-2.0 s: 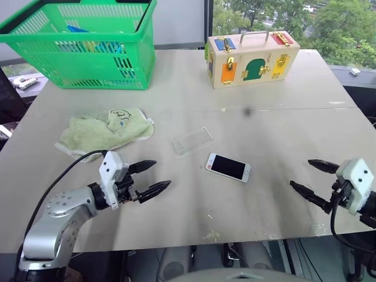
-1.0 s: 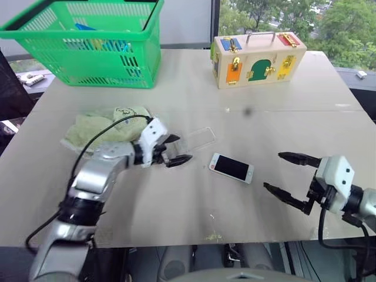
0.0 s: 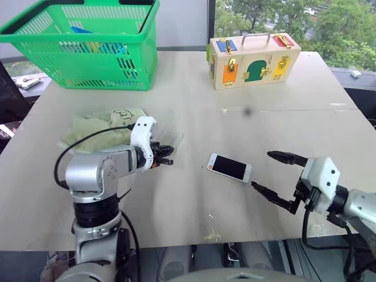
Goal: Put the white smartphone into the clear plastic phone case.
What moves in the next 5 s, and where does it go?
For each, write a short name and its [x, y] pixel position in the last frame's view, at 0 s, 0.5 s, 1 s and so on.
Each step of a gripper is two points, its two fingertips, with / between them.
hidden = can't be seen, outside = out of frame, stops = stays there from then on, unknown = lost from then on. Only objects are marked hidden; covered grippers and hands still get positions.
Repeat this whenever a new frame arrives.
clear plastic phone case: [166, 145] [169, 147] [173, 146] [173, 146] [182, 135] [185, 136] [188, 136] [187, 137] [184, 138] stops
left gripper: [173, 147]/[174, 150] [197, 132]/[199, 134] [181, 144]/[178, 161] [174, 163]/[173, 167] [191, 140]/[192, 143] [207, 143]/[209, 145] [179, 132]/[180, 147] [183, 137]/[182, 152] [183, 143]/[182, 146] [176, 160]/[176, 162] [175, 156]/[175, 160]
right gripper: [267, 153]/[251, 183] [270, 157]/[253, 187] [266, 160]/[250, 189] [270, 160]/[254, 192] [270, 157]/[255, 189] [269, 153]/[254, 186] [265, 155]/[251, 187] [266, 159]/[251, 191] [269, 159]/[253, 190] [265, 155]/[251, 187] [263, 155]/[250, 187]

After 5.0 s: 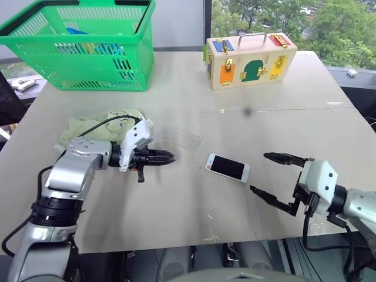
clear plastic phone case: [182, 138] [184, 137] [185, 140] [178, 158] [176, 163] [173, 164] [175, 164] [178, 165] [181, 164] [194, 163] [216, 164]
white smartphone: [227, 167] [230, 168] [231, 168] [228, 167] [228, 167] [227, 168] [228, 169] [231, 170] [251, 174] [274, 174] [282, 171]
left gripper: [175, 156]/[175, 160] [168, 135]/[171, 151] [176, 144]/[176, 148] [173, 166]/[172, 169] [169, 173]/[169, 175] [170, 170]/[170, 177] [167, 161]/[172, 181] [163, 165]/[169, 183] [170, 169]/[173, 181] [194, 172]/[193, 175] [216, 172]/[216, 175]
right gripper: [263, 155]/[250, 187] [261, 154]/[248, 187] [262, 156]/[248, 188] [251, 156]/[239, 186] [240, 152]/[231, 176] [231, 160]/[226, 180] [233, 160]/[227, 180] [235, 162]/[231, 182] [255, 166]/[250, 186] [280, 167]/[272, 187] [288, 164]/[280, 184]

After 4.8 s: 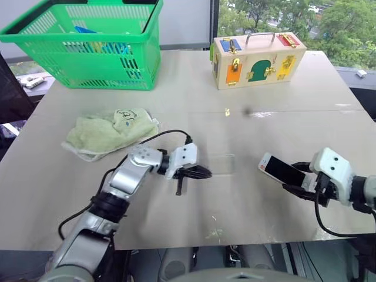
clear plastic phone case: [212, 165] [223, 162] [226, 162] [226, 162] [227, 162] [227, 162] [227, 162] [226, 162] [227, 164] stops
white smartphone: [284, 172] [279, 168] [264, 165] [246, 161] [233, 157] [233, 159] [234, 160] [234, 158] [233, 161] [231, 164] [230, 164]
left gripper: [212, 173]/[211, 176] [222, 171]/[222, 173] [213, 171]/[215, 180] [199, 172]/[205, 189] [190, 171]/[198, 195] [191, 168]/[200, 191] [192, 165]/[202, 186] [193, 162]/[203, 183] [193, 161]/[203, 181] [192, 160]/[203, 180] [191, 159]/[202, 178]
right gripper: [290, 165]/[282, 185] [285, 161]/[277, 182] [268, 156]/[263, 177] [248, 151]/[246, 172] [234, 146]/[235, 167] [234, 148]/[235, 169] [235, 149]/[236, 170] [235, 148]/[235, 168] [234, 151]/[235, 171] [232, 154]/[233, 177] [228, 154]/[228, 175]

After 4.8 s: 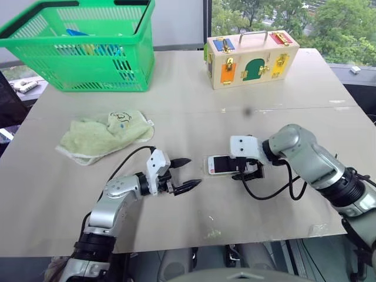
white smartphone: [230, 164] [230, 164] [230, 164] [230, 164] [230, 164] [230, 164] [230, 164] [230, 164] [231, 163] [224, 162] [223, 163]
left gripper: [192, 160]/[202, 180] [190, 157]/[201, 176] [189, 154]/[199, 172] [190, 157]/[197, 171] [192, 167]/[193, 170] [188, 169]/[189, 171] [185, 170]/[185, 172] [188, 171]/[188, 173] [202, 167]/[202, 170] stops
right gripper: [231, 152]/[231, 177] [224, 156]/[224, 171] [216, 160]/[216, 166] [221, 156]/[221, 158] [246, 143]/[246, 146] [253, 149]/[253, 152] [260, 156]/[260, 158] [260, 159]/[260, 161] [254, 161]/[254, 163] [246, 158]/[246, 160] [244, 160]/[244, 163]

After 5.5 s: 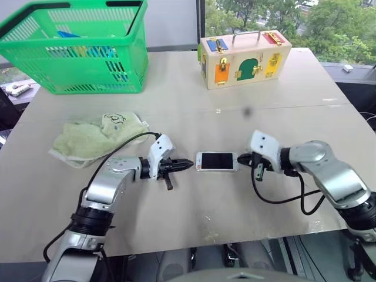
left gripper: [193, 162]/[193, 164] [190, 159]/[190, 161] [189, 161]/[189, 163] [193, 160]/[193, 162] [211, 158]/[211, 160] [215, 159]/[215, 161] [215, 161]/[215, 163] stops
right gripper: [237, 158]/[237, 160] [218, 149]/[218, 152] [206, 161]/[206, 163] [223, 144]/[223, 146] [236, 151]/[236, 153] [237, 153]/[237, 155] [235, 155]/[235, 158] [233, 157]/[234, 160] [234, 162]/[235, 164] [234, 167]/[234, 169] [235, 159]/[234, 162]

